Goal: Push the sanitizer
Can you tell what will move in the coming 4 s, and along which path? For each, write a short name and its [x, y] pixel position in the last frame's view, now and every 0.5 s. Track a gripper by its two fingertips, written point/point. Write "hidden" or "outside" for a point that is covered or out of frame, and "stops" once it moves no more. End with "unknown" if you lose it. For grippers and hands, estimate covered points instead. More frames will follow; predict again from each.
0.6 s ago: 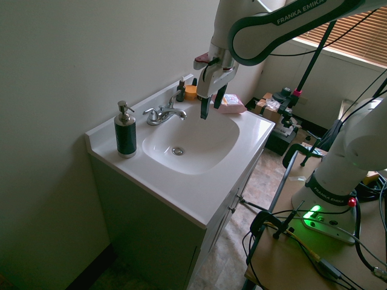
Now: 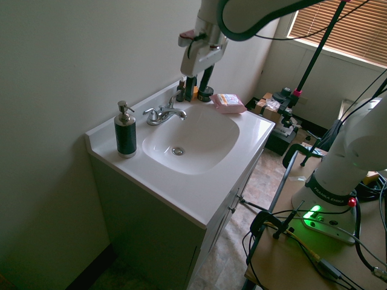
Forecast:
robot gripper: [188, 101]/[201, 92] [159, 89]/[171, 81] [133, 80]/[144, 74] [132, 92]/[135, 91] [126, 100]/[128, 98] [122, 103]/[125, 102] [123, 106]/[125, 105] [124, 108]/[126, 107] [134, 80]/[137, 80]

